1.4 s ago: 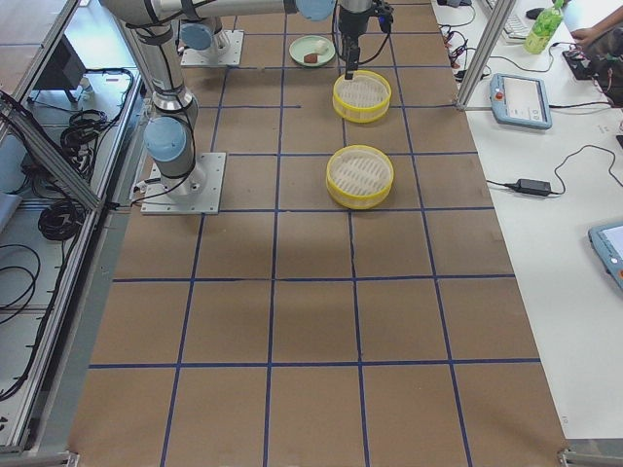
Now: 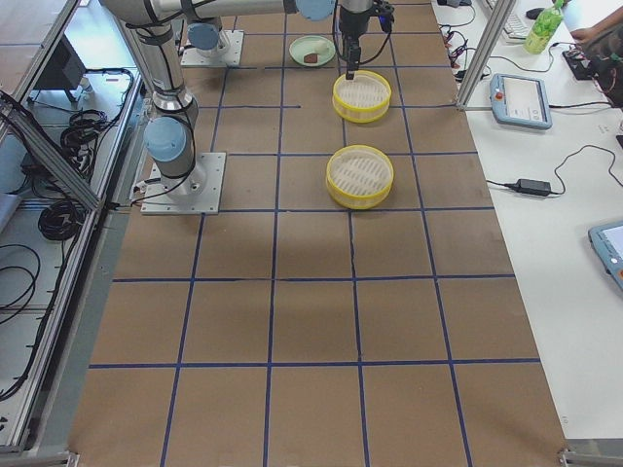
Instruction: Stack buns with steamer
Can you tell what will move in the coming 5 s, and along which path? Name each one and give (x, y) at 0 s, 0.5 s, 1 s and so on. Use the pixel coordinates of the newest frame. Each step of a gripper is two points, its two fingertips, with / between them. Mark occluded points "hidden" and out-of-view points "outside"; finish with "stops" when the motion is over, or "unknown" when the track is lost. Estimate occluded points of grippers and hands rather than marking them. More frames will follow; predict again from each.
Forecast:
yellow steamer basket: (359, 177) (359, 177) (359, 177) (359, 177) (359, 177) (359, 177) (359, 177) (359, 177) (364, 166) (373, 146) (374, 126)
white bun: (321, 46) (321, 46) hidden hidden hidden (333, 50) (346, 63) (359, 75) hidden hidden hidden
right gripper: (349, 79)/(349, 73) (355, 85)/(355, 78) (359, 108)/(360, 102) (364, 140)/(366, 133) (371, 179)/(373, 171) (374, 201)/(375, 193) (371, 201)/(372, 195) (368, 202)/(369, 197) (371, 190)/(372, 186) (378, 169)/(379, 165) (377, 148)/(378, 143)
left gripper: outside (327, 43)/(329, 38) (323, 46)/(326, 41) (321, 48)/(324, 44) (324, 47)/(327, 43) (331, 51)/(335, 48) (344, 63)/(348, 60) (357, 75)/(361, 73) (358, 72)/(364, 70) (350, 56)/(359, 57) (339, 47)/(349, 50)

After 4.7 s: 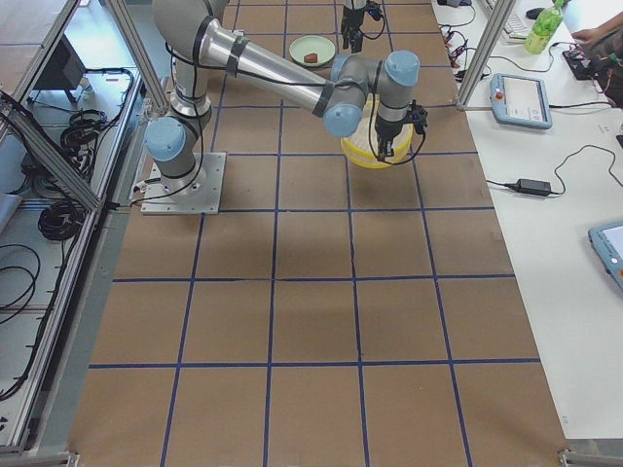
yellow steamer basket: (377, 138) (373, 118) (369, 97) (365, 80) stops
right gripper: (382, 161)/(383, 156) (374, 138)/(375, 134) (367, 116)/(368, 111) (360, 97)/(360, 93) (356, 98)/(357, 95) (356, 99)/(357, 95) (356, 99)/(357, 95) (355, 100)/(356, 94) (356, 98)/(358, 92) (358, 97)/(359, 90) (354, 93)/(355, 86)
left gripper: (347, 49)/(356, 52) (334, 47)/(343, 49) (321, 45)/(330, 47) (310, 45)/(319, 47) (310, 54)/(318, 57) (320, 45)/(328, 47) (335, 40)/(342, 42) (356, 48)/(363, 50) (355, 51)/(364, 53) (355, 54)/(364, 56) outside

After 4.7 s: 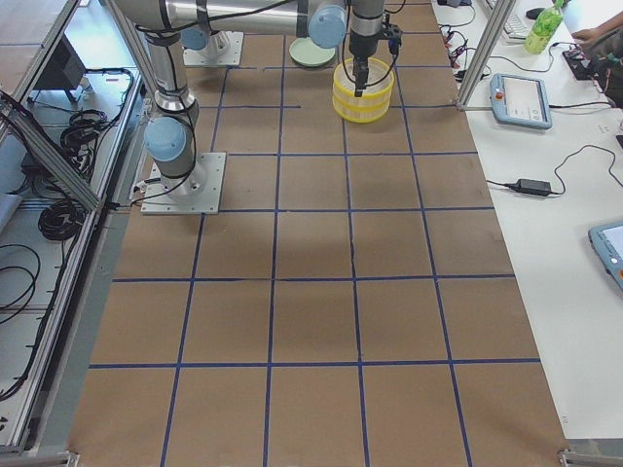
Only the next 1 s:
right gripper: (358, 96)/(359, 90) (351, 90)/(352, 84) (344, 84)/(346, 78)

